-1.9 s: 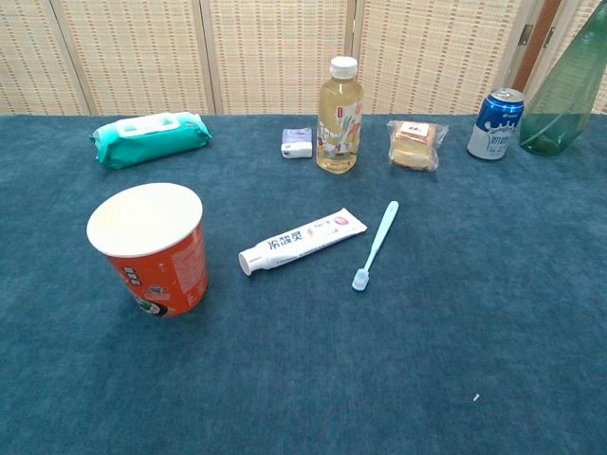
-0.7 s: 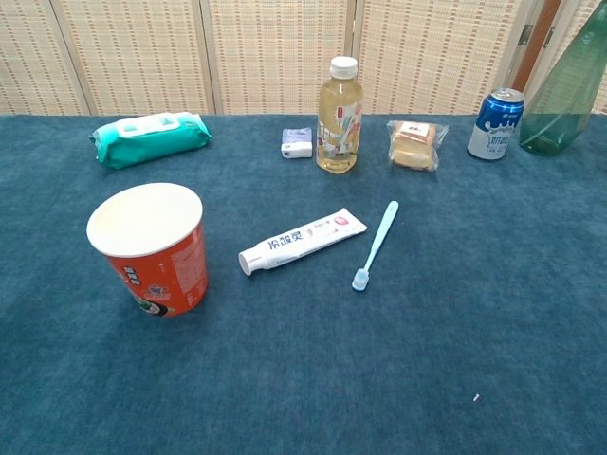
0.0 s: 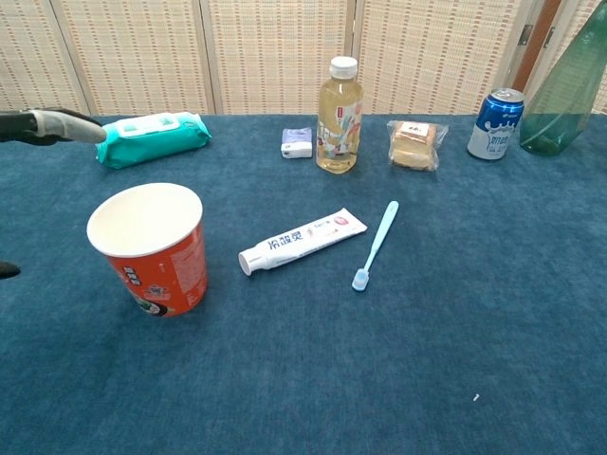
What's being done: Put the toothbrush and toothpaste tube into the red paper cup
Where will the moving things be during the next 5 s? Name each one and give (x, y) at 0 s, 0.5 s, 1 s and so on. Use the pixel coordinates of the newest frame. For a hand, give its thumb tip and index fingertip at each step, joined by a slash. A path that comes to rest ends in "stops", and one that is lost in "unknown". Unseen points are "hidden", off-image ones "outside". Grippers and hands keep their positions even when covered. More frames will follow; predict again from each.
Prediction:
red paper cup: (152, 247) (152, 247) (152, 247) (152, 247) (152, 247) (152, 247) (152, 245) (155, 243) (166, 242) (180, 249) (195, 249)
left robot hand: (18, 271)/(103, 136) (84, 277)/(163, 154) (125, 291)/(197, 195) (123, 290)/(186, 205) (123, 285)/(163, 226) (127, 277)/(141, 247) (131, 265)/(135, 249) (138, 255)/(141, 240) (149, 254)/(151, 237) (162, 262)/(163, 243) (182, 274)/(183, 257)

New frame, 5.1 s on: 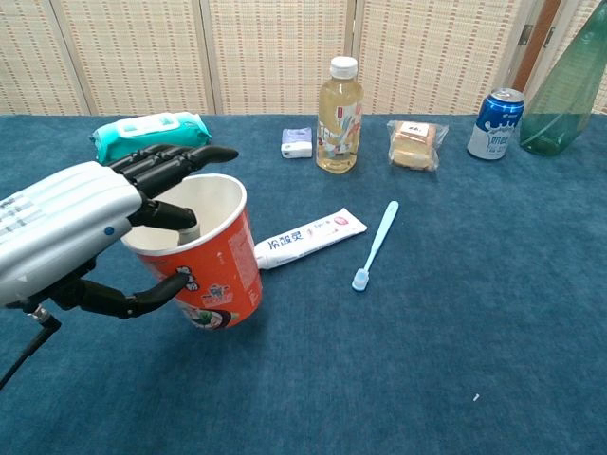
red paper cup: (198, 249) (228, 263) (249, 280) (256, 288) (254, 292) stops
left robot hand: (186, 277)/(187, 260) (216, 293)/(217, 276) (239, 313)/(240, 296) (240, 314)/(289, 259) (215, 306)/(292, 228) (141, 267)/(218, 191) (26, 179)/(81, 123) (0, 180)/(13, 126) outside outside outside
right robot hand: outside outside outside outside outside outside outside (570, 172)/(519, 106) (481, 185)/(437, 144) (440, 207)/(401, 177) (416, 224)/(383, 203)

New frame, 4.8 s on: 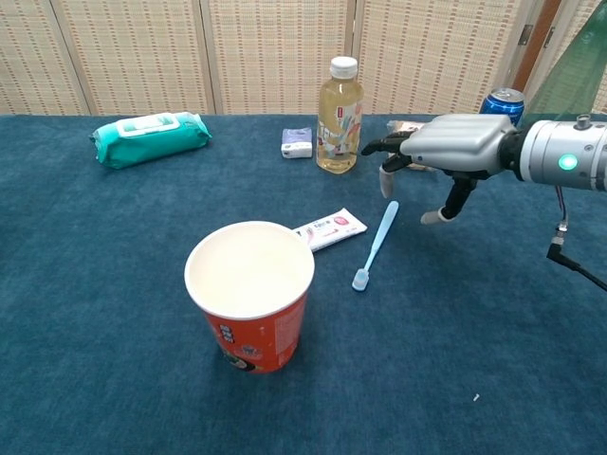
light blue toothbrush: (377, 246) (377, 246) (377, 246) (377, 246) (377, 246) (377, 247) (374, 246) (376, 235) (389, 202) (381, 159) (344, 107)
right robot hand: (423, 220)/(387, 196) (406, 231)/(377, 214) (393, 236)/(369, 223) (392, 241)/(372, 229) (396, 244)/(378, 233) (394, 245)/(381, 235) (390, 244)/(382, 235) (393, 234)/(387, 225) (407, 204)/(399, 194) (405, 170)/(397, 160) (367, 137)/(359, 125)

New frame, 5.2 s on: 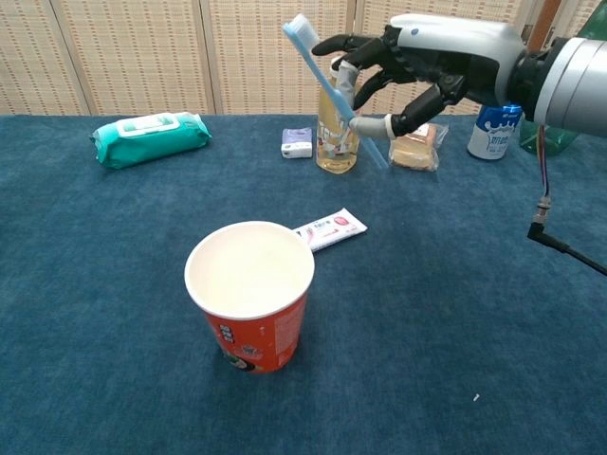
light blue toothbrush: (329, 86) (278, 83) (221, 102) (227, 147) (224, 175) (231, 247) (213, 282) (214, 285) (214, 289) stops
right robot hand: (352, 124)/(343, 111) (297, 124)/(286, 116) (249, 156)/(238, 150) (249, 194)/(238, 188) (245, 220)/(236, 212) (249, 238)/(236, 217) (269, 208)/(243, 176) (321, 175)/(292, 146) (327, 199)/(292, 167) (306, 227)/(271, 198) (299, 246)/(265, 222)

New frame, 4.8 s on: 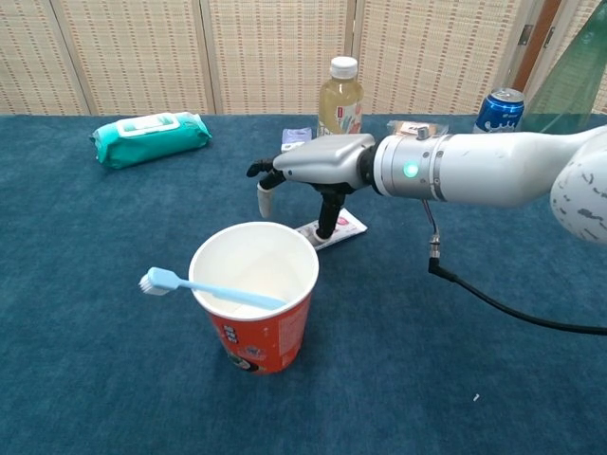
white toothpaste tube: (302, 242) (302, 242) (302, 242) (305, 242) (311, 233) (315, 210) (308, 168) (305, 159) (296, 127) (275, 74) (281, 78)
right robot hand: (300, 241)/(266, 216) (299, 254)/(264, 231) (296, 263)/(263, 240) (293, 264)/(268, 244) (295, 252)/(278, 228) (299, 224)/(287, 193) (305, 171)/(294, 141) (303, 158)/(294, 130) (295, 125)/(286, 94) (280, 60)/(268, 24) (291, 53)/(270, 16)

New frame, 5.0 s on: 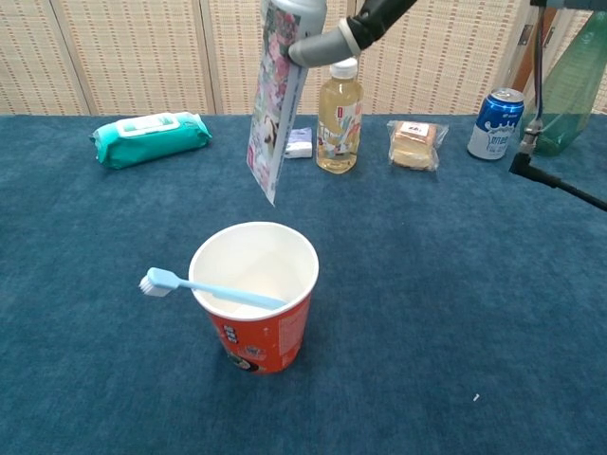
light blue toothbrush: (214, 290) (214, 290) (214, 290) (212, 292) (211, 298) (217, 305) (224, 307) (240, 309) (254, 316) stops
white toothpaste tube: (281, 78) (285, 150) (286, 209) (284, 241) (285, 257) (286, 262) (294, 260) (303, 256) stops
right robot hand: (291, 53)/(270, 16) (292, 135)/(270, 103) (291, 204)/(267, 174) (288, 243)/(264, 214) (289, 264)/(267, 235) (289, 270)/(269, 243) (289, 272)/(262, 240) (289, 271)/(245, 224) (285, 248)/(231, 176) (317, 196)/(251, 96) (414, 162)/(344, 62)

